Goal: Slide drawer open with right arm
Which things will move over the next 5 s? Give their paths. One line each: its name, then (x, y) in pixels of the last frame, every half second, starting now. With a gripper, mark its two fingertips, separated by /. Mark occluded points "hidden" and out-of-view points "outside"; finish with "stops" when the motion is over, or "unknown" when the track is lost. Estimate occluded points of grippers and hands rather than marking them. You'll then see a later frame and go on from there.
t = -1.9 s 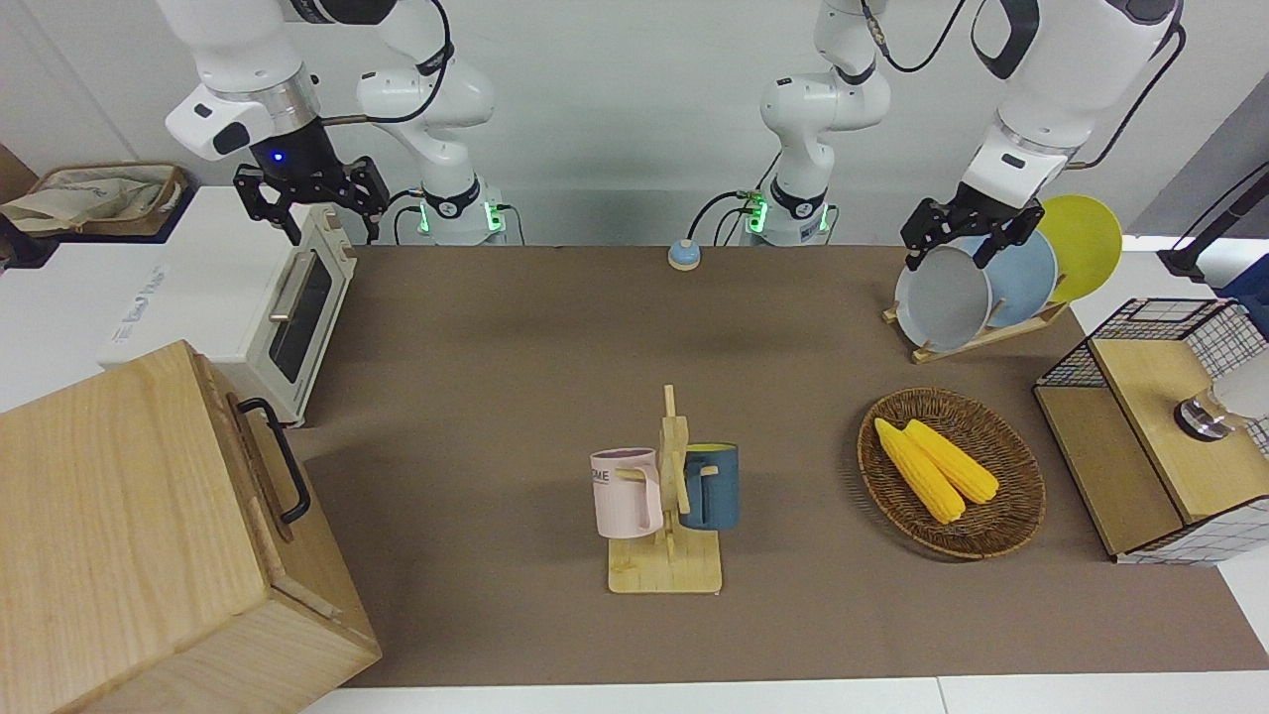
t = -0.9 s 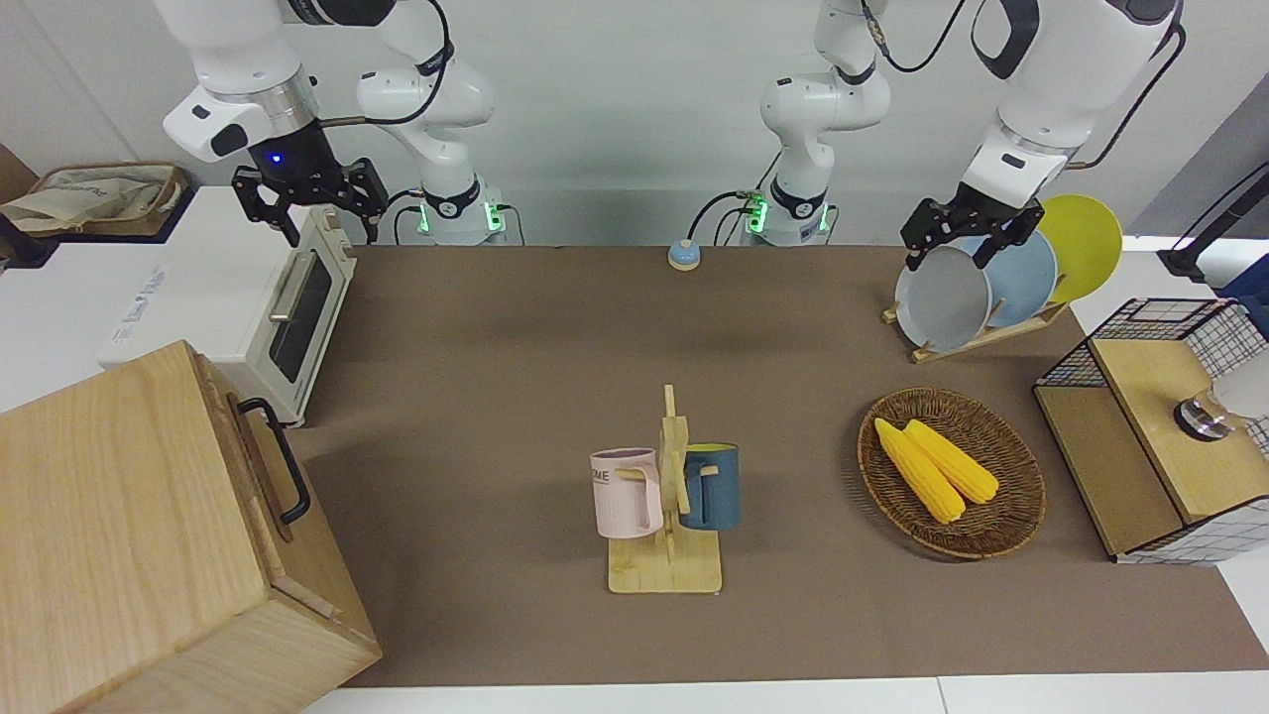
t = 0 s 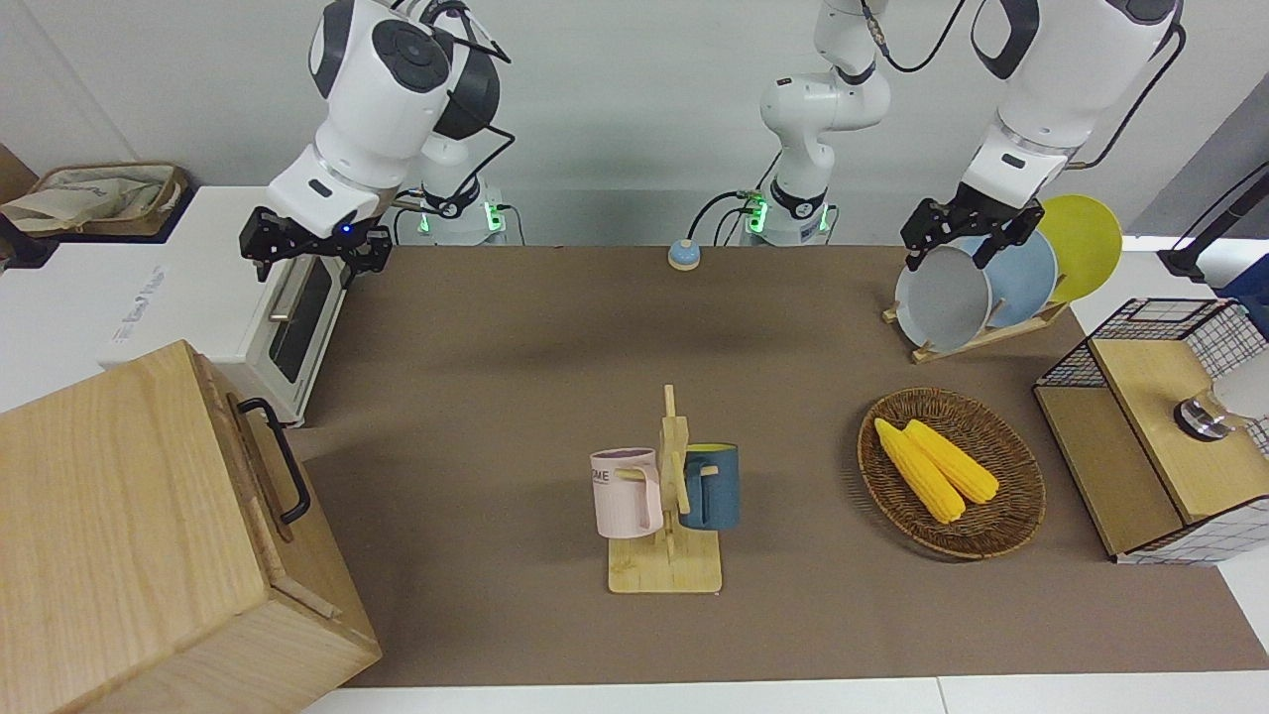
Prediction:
wooden drawer with black handle: (151, 537) (151, 537) (151, 537) (151, 537) (151, 537) (151, 537) (151, 537) (151, 537) (164, 531) (180, 523) (204, 512)
left gripper: (262, 278)/(347, 286) (261, 301)/(337, 310) (257, 322)/(325, 335) (253, 343)/(312, 361) (248, 374)/(296, 392) (242, 404)/(281, 422) (245, 422)/(272, 437) (249, 439)/(263, 450) (268, 436)/(280, 446) (291, 428)/(302, 437) (321, 416)/(331, 426)

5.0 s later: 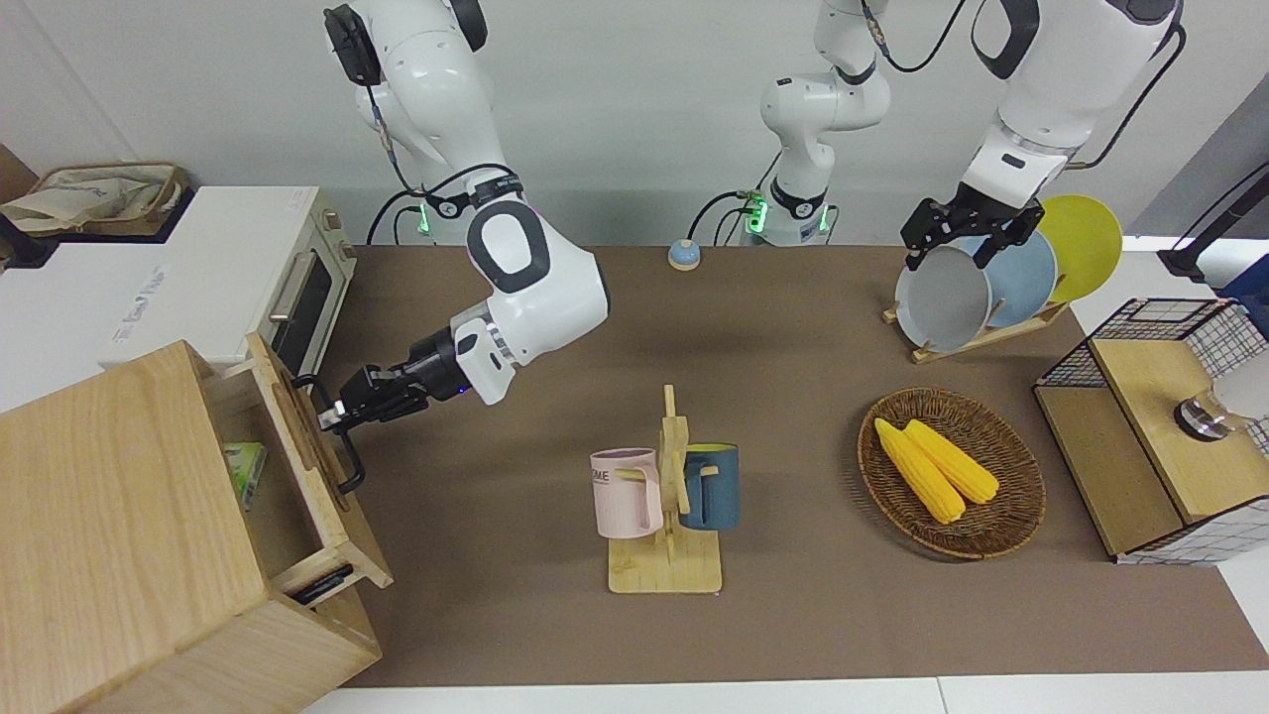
wooden drawer with black handle: (204, 512) (239, 493) (282, 474) (315, 456) (351, 440) (358, 437) stops
small green packet: (234, 474) (267, 457) (312, 436) (348, 417) (387, 399) stops
left gripper: (321, 416)/(331, 426) (356, 400)/(366, 410) (401, 379)/(411, 389) (437, 363)/(447, 372) (472, 344)/(481, 354) (477, 339)/(487, 349) (476, 329)/(490, 343) (474, 316)/(512, 343) (474, 312)/(519, 340) (416, 269)/(486, 288) (376, 248)/(456, 260)

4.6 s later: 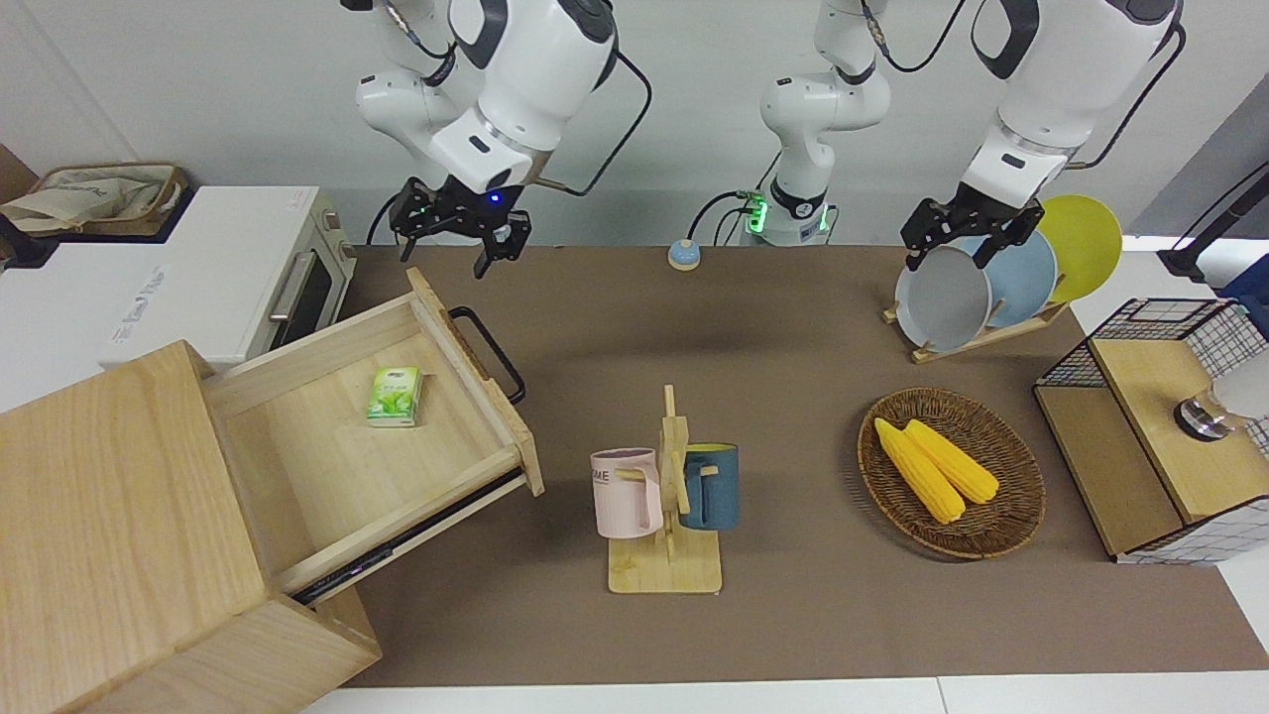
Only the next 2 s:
left gripper: (403, 260)/(478, 276) (370, 245)/(451, 256) (337, 230)/(424, 236) (332, 229)/(414, 230) (327, 228)/(404, 224)

